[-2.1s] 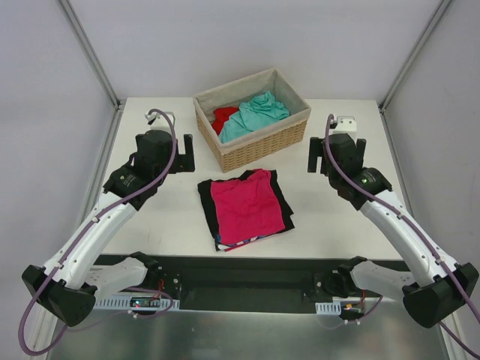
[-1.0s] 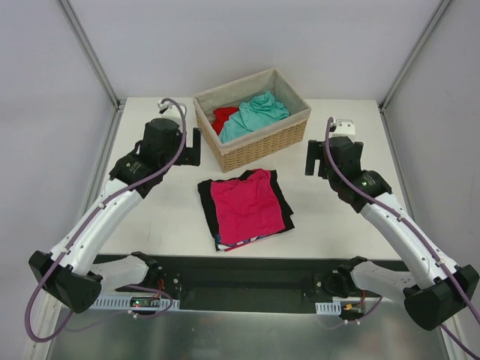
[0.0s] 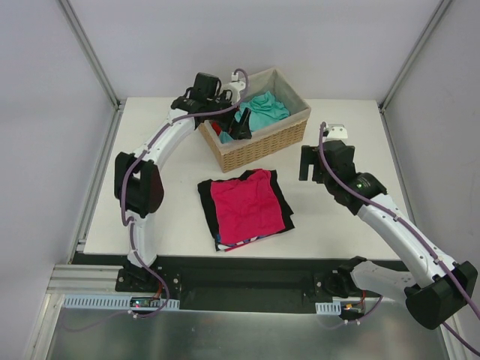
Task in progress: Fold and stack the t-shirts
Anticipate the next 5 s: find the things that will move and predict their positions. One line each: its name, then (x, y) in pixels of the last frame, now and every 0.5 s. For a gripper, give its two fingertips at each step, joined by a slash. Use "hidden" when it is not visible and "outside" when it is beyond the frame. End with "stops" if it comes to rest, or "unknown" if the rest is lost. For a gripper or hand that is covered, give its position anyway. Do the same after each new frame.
wicker basket with cloth liner: (251, 119) (251, 118) (251, 117) (244, 115) (205, 122) (115, 147) (118, 164) (114, 180) (115, 185) stops
teal t-shirt: (254, 118) (254, 118) (254, 117) (247, 115) (209, 121) (118, 146) (121, 162) (117, 180) (119, 186) stops
red t-shirt: (227, 121) (227, 121) (226, 120) (223, 117) hidden (99, 169) (102, 188) (97, 206) hidden (98, 209) (98, 209)
robot's left gripper: (238, 122)/(252, 135) (246, 123)/(258, 135) (248, 137)/(251, 139) (239, 136)/(240, 137) (208, 140)/(213, 141) (148, 158)/(152, 157) (153, 176)/(156, 175) (146, 192)/(149, 192) (134, 183)/(163, 176) (149, 145)/(176, 143) (149, 137)/(173, 135)
robot's right gripper: (305, 167)/(333, 167) (303, 169)/(332, 169) (304, 170)/(333, 170) (304, 171)/(333, 172) (299, 174)/(327, 173) (287, 180)/(315, 177) (285, 181)/(313, 177) (282, 181)/(310, 177) (281, 182)/(309, 177) (281, 181)/(310, 176) (284, 179)/(313, 175)

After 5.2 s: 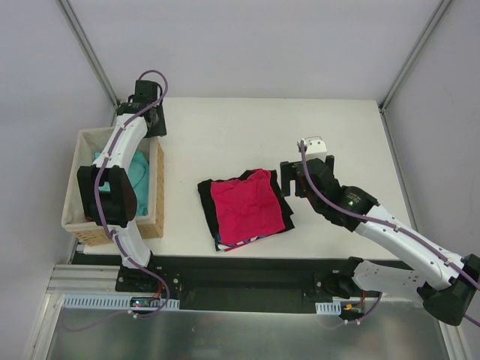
wicker basket with cloth liner: (115, 185) (114, 186) (110, 190) (105, 194) stops
teal t-shirt: (119, 186) (120, 187) (117, 191) (113, 195) stops
red t-shirt: (98, 209) (98, 209) (94, 211) (90, 214) hidden hidden (89, 214) stops
stack of folded pink and black t-shirts: (245, 209) (245, 209) (245, 209) (245, 209) (245, 209) (245, 209) (245, 209) (245, 208) (246, 200) (256, 189) (276, 186)
robot's left gripper: (152, 135)/(161, 134) (155, 138)/(156, 138) (156, 143)/(158, 143) (149, 152)/(150, 152) (125, 145)/(154, 142) (148, 151)/(178, 150) (148, 164)/(177, 163) stops
robot's right gripper: (285, 179)/(313, 175) (285, 179)/(313, 175) (284, 182)/(312, 177) (283, 184)/(311, 179) (278, 187)/(305, 181) (240, 197)/(264, 184) (226, 210)/(248, 195) (227, 217)/(249, 204) (226, 205)/(248, 198) (238, 189)/(261, 186) (255, 182)/(278, 181)

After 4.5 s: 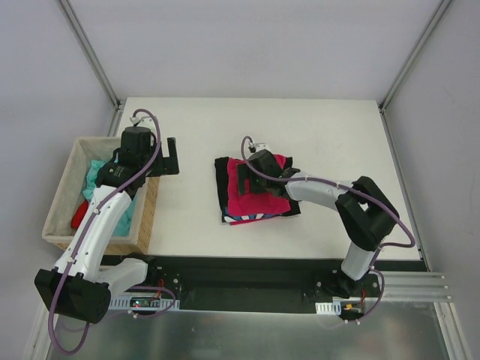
stack of folded pink and black t-shirts: (257, 189) (276, 186) (293, 182) (301, 176) (305, 171) (314, 161) (320, 151) (324, 146) (327, 143) (329, 139) (329, 139)
robot's right gripper: (238, 189)/(261, 186) (256, 182)/(278, 181) (278, 178)/(302, 179) (286, 173)/(309, 175) (292, 166)/(315, 169) (303, 155)/(325, 160) (310, 145)/(332, 151) (316, 136)/(337, 142) (320, 131)/(341, 138) (329, 115)/(355, 121) (336, 154)/(362, 160)

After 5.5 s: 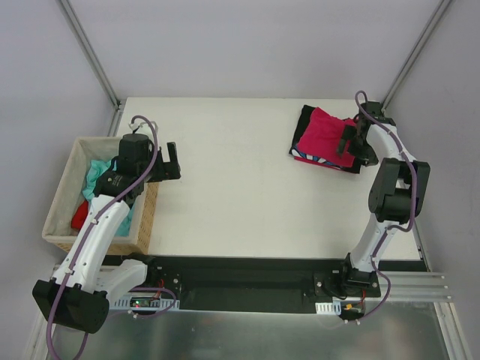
stack of folded pink and black t-shirts: (329, 139) (329, 139) (329, 135) (329, 130) (329, 128) (329, 128) (329, 128) (329, 128) (331, 128) (334, 126) (338, 125)
robot's right gripper: (343, 157)/(367, 164) (343, 161)/(367, 168) (344, 159)/(367, 165) (348, 148)/(370, 154) (351, 147)/(373, 155) (324, 120)/(348, 124) (299, 139)/(321, 142) (289, 132)/(311, 134) (289, 138)/(311, 140) (295, 133)/(314, 140) (307, 128)/(325, 138)

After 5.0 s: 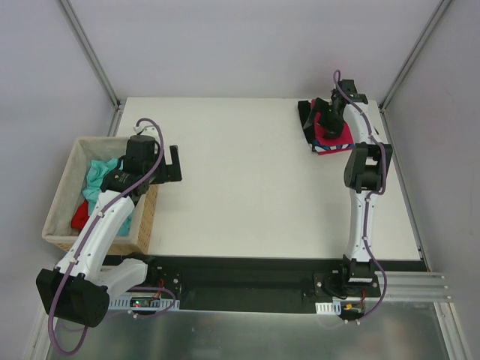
stack of folded pink and black t-shirts: (337, 125) (340, 124) (346, 123) (350, 122) stops
robot's left gripper: (151, 173)/(179, 171) (151, 173)/(179, 171) (151, 173)/(179, 171) (151, 173)/(179, 171) (150, 173)/(178, 171) (139, 167)/(169, 164) (102, 155)/(134, 144) (101, 171)/(128, 160) (100, 182)/(123, 167) (104, 189)/(125, 175) (104, 192)/(119, 180)
robot's right gripper: (306, 129)/(325, 138) (309, 127)/(327, 137) (315, 126)/(333, 136) (325, 125)/(343, 136) (330, 126)/(350, 136) (319, 103)/(347, 106) (283, 149)/(309, 146) (277, 167)/(302, 161) (273, 169)/(298, 163) (270, 171)/(295, 164) (270, 172)/(295, 165)

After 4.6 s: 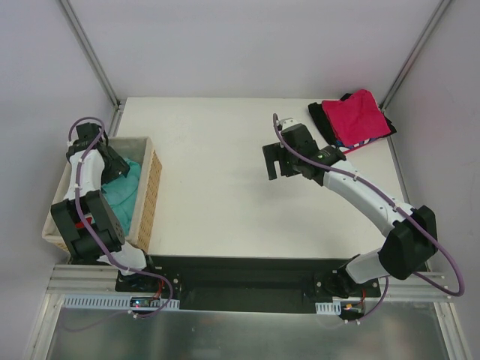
teal t-shirt: (113, 195) (113, 195) (113, 195) (113, 195) (113, 193) (113, 188) (127, 156) (212, 153) (207, 171) (198, 186) (198, 186)
red t-shirt: (89, 214) (89, 214) (89, 214) (89, 214) (89, 214) (89, 214) (98, 210) (102, 206) stops
robot's left gripper: (104, 191)/(123, 176) (103, 194)/(117, 182) (93, 181)/(109, 167) (94, 186)/(110, 173) (103, 178)/(104, 178) (108, 145)/(109, 145) (156, 85)/(156, 85) (268, 115)/(269, 115) (266, 161)/(284, 166) (214, 106)/(243, 115) (146, 153)/(177, 152)
robot's right gripper: (270, 171)/(294, 164) (272, 174)/(297, 166) (273, 178)/(298, 171) (276, 181)/(300, 174) (276, 183)/(301, 175) (271, 186)/(295, 177) (265, 192)/(289, 183) (271, 193)/(296, 186) (283, 191)/(309, 185) (281, 189)/(307, 184) (277, 191)/(303, 184)

